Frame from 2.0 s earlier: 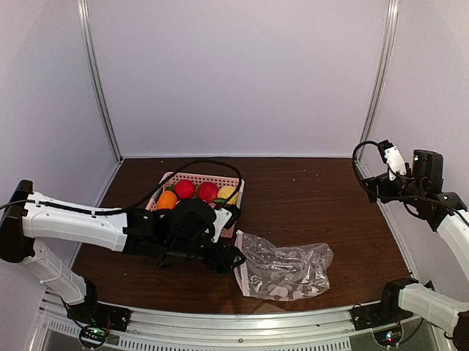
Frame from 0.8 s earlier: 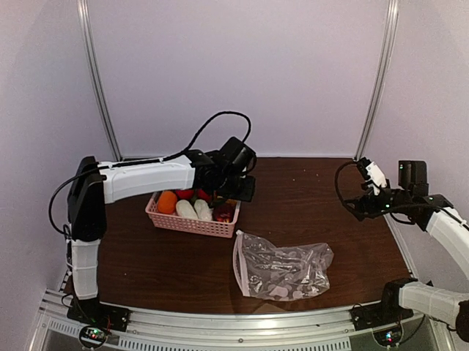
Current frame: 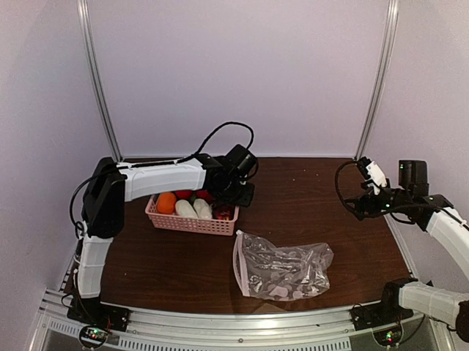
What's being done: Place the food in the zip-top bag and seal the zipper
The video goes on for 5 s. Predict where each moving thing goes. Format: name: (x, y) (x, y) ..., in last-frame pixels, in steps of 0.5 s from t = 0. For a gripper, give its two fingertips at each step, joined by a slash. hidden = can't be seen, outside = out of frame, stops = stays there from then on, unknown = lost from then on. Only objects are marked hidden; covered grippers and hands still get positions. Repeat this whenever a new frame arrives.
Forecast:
pink plastic basket: (195, 203) (195, 203) (203, 199) (195, 211) (190, 218) (190, 218) (192, 219) (190, 214) (189, 211) stops
dark red toy apple: (224, 213) (224, 213) (220, 210) (199, 231) (188, 242) (188, 242) (188, 243) (182, 236) (180, 232) (178, 228) hidden
red toy pomegranate: (207, 192) (207, 192) hidden (201, 212) (201, 212) (201, 212) (205, 214) (208, 215) (209, 213) stops
round red toy fruit: (183, 189) (183, 189) hidden hidden (187, 199) (187, 199) (196, 198) (205, 198) (208, 196) stops
toy orange: (166, 203) (166, 203) (173, 193) hidden (166, 197) (166, 197) (174, 197) (185, 192) hidden hidden (193, 186)
white toy vegetable: (185, 210) (185, 210) (189, 202) hidden (168, 219) (168, 219) (172, 218) (178, 209) (181, 206) stops
white toy vegetable: (202, 210) (202, 210) (205, 205) (188, 220) (178, 229) (178, 229) (180, 229) (180, 222) (180, 218) (181, 215) hidden
robot's left gripper: (239, 199)/(248, 201) (237, 196)/(247, 199) (237, 205)/(241, 206) (214, 220)/(217, 222) (156, 211)/(178, 216) (145, 221)/(160, 218) (153, 222)/(156, 221) (157, 202)/(158, 202) (159, 186)/(174, 188) (202, 187)/(215, 196) (219, 235)/(227, 246)
robot's right gripper: (342, 202)/(361, 186) (342, 202)/(361, 186) (342, 202)/(361, 186) (342, 203)/(360, 187) (341, 204)/(360, 188) (341, 204)/(360, 188) (341, 204)/(360, 188) (341, 204)/(359, 189) (341, 204)/(359, 189) (341, 211)/(357, 192) (335, 247)/(334, 216)

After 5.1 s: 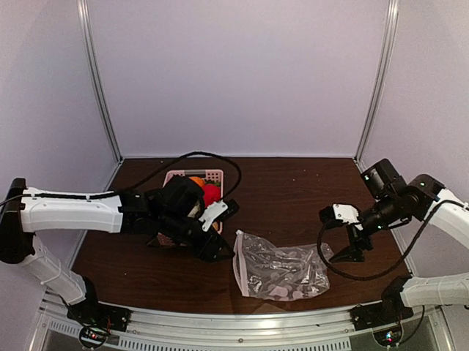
clear zip-top bag: (281, 269) (281, 269) (298, 247) (299, 242) (298, 242) (298, 242) (303, 241) (311, 231) (316, 209) (308, 183) (295, 186)
robot's left gripper: (225, 246)/(234, 256) (229, 261)/(237, 266) (253, 261)/(260, 266) (244, 242)/(256, 248) (212, 228)/(228, 229) (165, 212)/(182, 207) (154, 213)/(171, 208) (152, 212)/(169, 208) (167, 210)/(185, 208) (243, 188)/(262, 186) (266, 182)/(283, 177)
robot's right gripper: (330, 261)/(325, 229) (323, 265)/(318, 247) (332, 222)/(334, 205) (343, 185)/(354, 161) (275, 246)/(277, 213) (265, 259)/(267, 230) (269, 252)/(271, 230) (287, 246)/(287, 231) (302, 199)/(302, 198) (311, 173)/(312, 173) (293, 175)/(293, 175)

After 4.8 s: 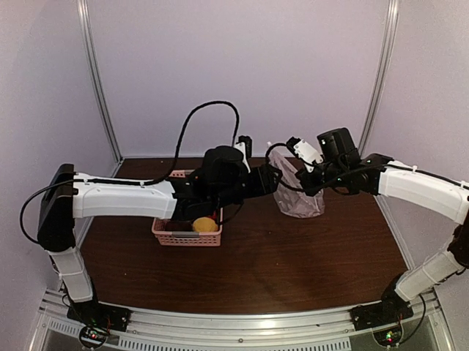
clear zip-top bag: (297, 186) (291, 187) (294, 181) (308, 186) (313, 186) (311, 188) (312, 190) (312, 190) (312, 190) (310, 189) (308, 186)
yellow toy fruit: (205, 226) (205, 226) (205, 226) (205, 226) (205, 226) (205, 226) (205, 226) (203, 223) (201, 219) (217, 202) (247, 188)
robot's left gripper: (263, 177)/(281, 173) (271, 184)/(288, 179) (273, 197)/(277, 196) (275, 196)/(286, 193) (235, 185)/(258, 189) (182, 202)/(207, 211) (189, 218)/(210, 226) (195, 224)/(215, 231) (192, 214)/(209, 220) (193, 195)/(210, 199) (232, 182)/(246, 185)
robot's right gripper: (298, 176)/(298, 175) (288, 178)/(289, 178) (301, 167)/(301, 167) (316, 174)/(317, 174) (317, 178)/(317, 178) (313, 180)/(314, 180) (313, 183)/(314, 183) (313, 183)/(313, 183) (313, 184)/(314, 183) (316, 183)/(316, 183) (313, 171)/(314, 171)

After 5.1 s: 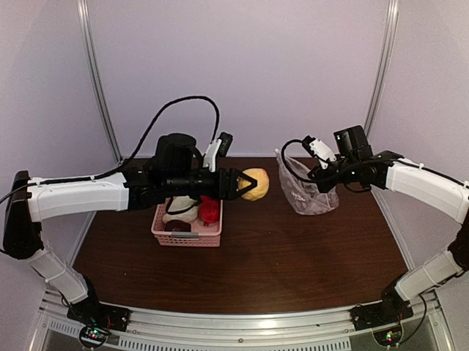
clear zip-top bag: (307, 186) (303, 193) (306, 192) (313, 197) (312, 196) (310, 191) (308, 194) stops
yellow toy fruit: (254, 184) (291, 187) (291, 196) (290, 187) (299, 195) (312, 200) hidden hidden (317, 205) stops
robot's left gripper: (242, 182)/(256, 184) (281, 187)/(294, 187) (281, 196)/(295, 193) (281, 186)/(295, 183) (284, 188)/(301, 185) (285, 173)/(300, 174) (243, 186)/(262, 191) (186, 190)/(213, 197) (165, 211)/(189, 219) (166, 218)/(192, 228) (170, 223)/(192, 231)
robot's right gripper: (310, 175)/(311, 175) (299, 184)/(299, 184) (301, 181)/(302, 181) (296, 182)/(296, 182) (298, 176)/(298, 176) (315, 170)/(315, 170) (306, 167)/(307, 166) (302, 197)/(302, 197) (307, 194)/(307, 194) stops

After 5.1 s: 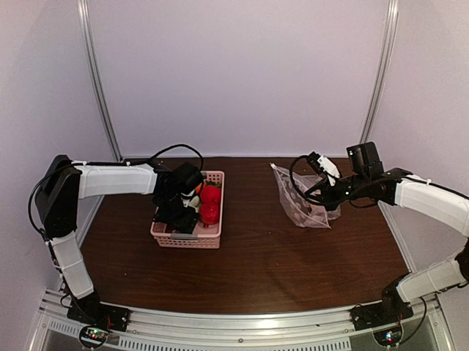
clear zip-top bag: (306, 197) (306, 197) (306, 197) (306, 199) (306, 200) (308, 199) (311, 198) (319, 205) (318, 209) (318, 205) (319, 203)
yellow toy fruit: (317, 205) (317, 205) (317, 205) (316, 205) (315, 205) (320, 208) (327, 212) (338, 222) (333, 231) (332, 224) (333, 227)
dark red toy apple: (179, 229) (182, 224) (198, 204) (236, 190) (280, 180) (289, 178) (288, 180) (291, 185) (298, 185) (305, 196) (329, 214)
robot's left gripper: (171, 223)/(192, 231) (175, 216)/(196, 222) (186, 198)/(207, 201) (250, 172)/(268, 172) (279, 171)/(292, 166) (284, 172)/(294, 164) (275, 181)/(288, 170) (280, 183)/(294, 172) (291, 184)/(306, 173) (293, 191)/(311, 180) (295, 184)/(313, 170)
robot's right gripper: (307, 194)/(307, 194) (307, 194)/(307, 194) (307, 194)/(307, 194) (306, 195)/(306, 194) (305, 193)/(305, 193) (308, 182)/(308, 182) (311, 179)/(311, 179) (309, 181)/(309, 181) (308, 181)/(308, 181) (309, 181)/(309, 181) (314, 178)/(314, 178)

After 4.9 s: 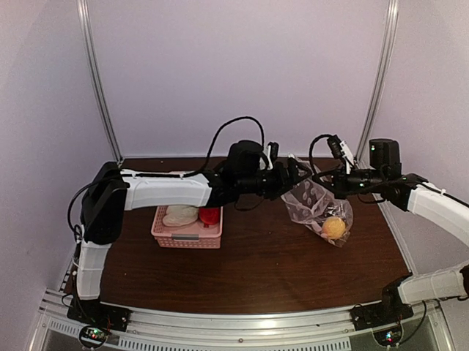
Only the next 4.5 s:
clear zip-top bag: (319, 204) (321, 199) (326, 199) (328, 203) (327, 205) (328, 204) (332, 202) (328, 202) (322, 201) (320, 203)
yellow toy fruit: (333, 227) (333, 223) (339, 221) (341, 220) (343, 221) (343, 221) (345, 219) (341, 220) (335, 219) (331, 221)
dark red toy apple: (328, 214) (331, 212) (334, 208) (335, 207) (334, 206) (334, 206) (333, 203) (329, 204) (323, 205) (317, 206)
red toy pomegranate: (210, 214) (210, 214) (210, 214) (210, 214) (210, 213) (209, 212) (200, 199) (248, 187) (298, 189) (309, 186)
robot's left gripper: (293, 187)/(312, 174) (256, 175)/(279, 172) (169, 196)/(196, 206) (191, 207)/(208, 213) (200, 205)/(217, 212) (202, 209)/(215, 215) (189, 192)/(203, 198) (245, 183)/(258, 190) (294, 189)/(307, 192) (298, 188)/(311, 186)
robot's right gripper: (313, 178)/(314, 178) (320, 179)/(320, 179) (327, 181)/(327, 181) (328, 199)/(329, 199) (329, 196)/(329, 195) (327, 196)/(328, 196) (338, 188)/(338, 188) (331, 188)/(331, 188) (317, 184)/(317, 184) (321, 184)/(321, 184)

